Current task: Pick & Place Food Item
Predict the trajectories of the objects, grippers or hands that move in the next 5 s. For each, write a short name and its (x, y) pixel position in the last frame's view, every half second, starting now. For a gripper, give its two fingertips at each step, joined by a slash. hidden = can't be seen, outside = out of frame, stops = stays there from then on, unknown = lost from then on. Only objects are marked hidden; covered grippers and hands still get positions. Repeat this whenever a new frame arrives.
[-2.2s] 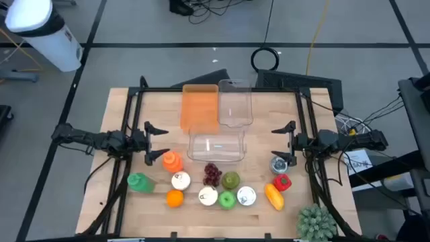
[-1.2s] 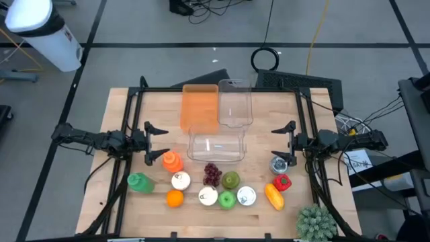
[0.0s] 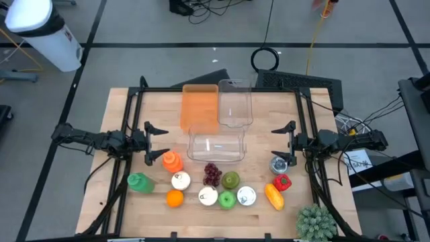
robot's right gripper: (268, 152)/(268, 134) (268, 152)/(268, 134) (268, 152)/(268, 134) (268, 152)/(268, 134) (268, 152)/(268, 134) (271, 148)/(268, 135) (274, 133)/(274, 122) (274, 126)/(277, 118) (267, 145)/(267, 136) (277, 165)/(288, 154) (278, 162)/(291, 152)

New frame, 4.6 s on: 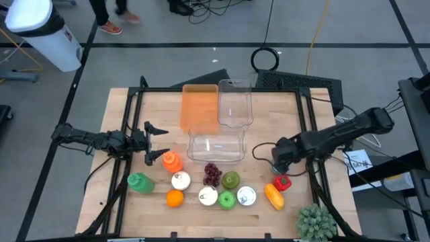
silver tin can: (279, 165) (277, 165) (254, 152) (251, 153) (253, 151) (253, 151) (255, 149) (261, 145) (266, 141) (264, 138) (260, 136)
robot's right gripper: (283, 165)/(296, 155) (273, 160)/(286, 150) (248, 152)/(258, 141) (256, 148)/(266, 138) (261, 141)/(272, 131) (259, 143)/(270, 134) (264, 140)/(277, 131) (275, 137)/(289, 129) (278, 144)/(292, 136) (255, 152)/(263, 140) (255, 155)/(260, 140)

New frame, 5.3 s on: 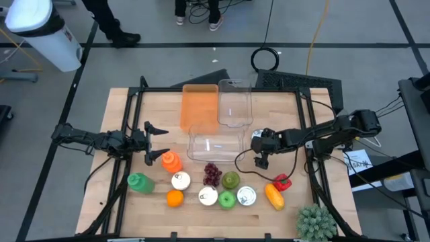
silver tin can: (260, 138) (256, 148) (255, 155) (255, 160) (257, 160) (256, 160) (256, 159) (256, 153) (253, 144) stops
robot's right gripper: (254, 159)/(258, 144) (254, 170)/(256, 156) (254, 178)/(255, 164) (254, 185)/(254, 169) (252, 172)/(254, 157) (256, 150)/(261, 136) (257, 152)/(262, 137) (260, 149)/(266, 134) (265, 146)/(271, 132) (258, 145)/(264, 131) (252, 159)/(254, 144)

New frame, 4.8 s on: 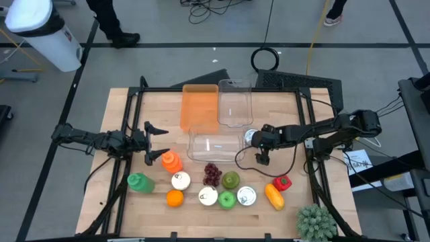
silver tin can: (253, 138) (252, 145) (252, 147) (252, 147) (254, 146) (260, 138) (267, 122) (266, 119) (265, 115) (265, 114) (251, 143)
robot's right gripper: (254, 154)/(258, 139) (252, 167)/(253, 152) (251, 162)/(254, 146) (259, 142)/(266, 128) (260, 139)/(268, 125) (269, 138)/(278, 125) (268, 136)/(278, 124) (264, 129)/(272, 115) (264, 125)/(268, 118) (267, 128)/(267, 128) (260, 138)/(260, 138)

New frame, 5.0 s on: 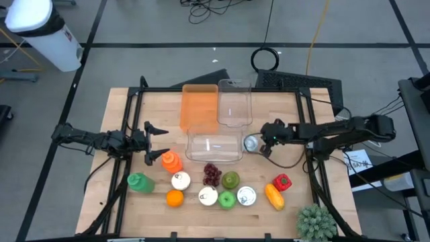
silver tin can: (251, 143) (251, 147) (250, 146) (248, 146) (249, 148) (251, 147) (251, 147) (251, 147) (253, 151) stops
robot's right gripper: (260, 138)/(260, 138) (250, 150)/(251, 146) (250, 159)/(251, 150) (254, 155)/(254, 155) (252, 155)/(252, 155) (251, 153)/(251, 153) (250, 152)/(250, 152) (251, 148)/(251, 148) (252, 144)/(252, 144) (254, 144)/(254, 140) (254, 158)/(257, 144)

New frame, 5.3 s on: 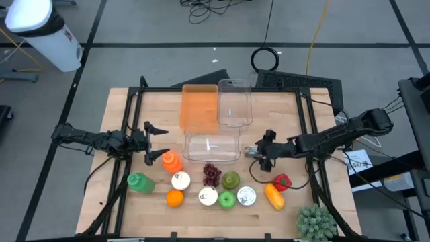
silver tin can: (253, 152) (255, 151) (235, 145) (215, 138) (215, 143) (214, 147) stops
robot's right gripper: (252, 157)/(255, 144) (254, 155)/(254, 149) (241, 141)/(242, 134) (216, 144)/(215, 138) (215, 148)/(213, 140) (212, 154)/(210, 139) (232, 164)/(232, 149) (268, 181)/(272, 169) (281, 183)/(289, 174) (277, 188)/(284, 179) (277, 185)/(283, 177)

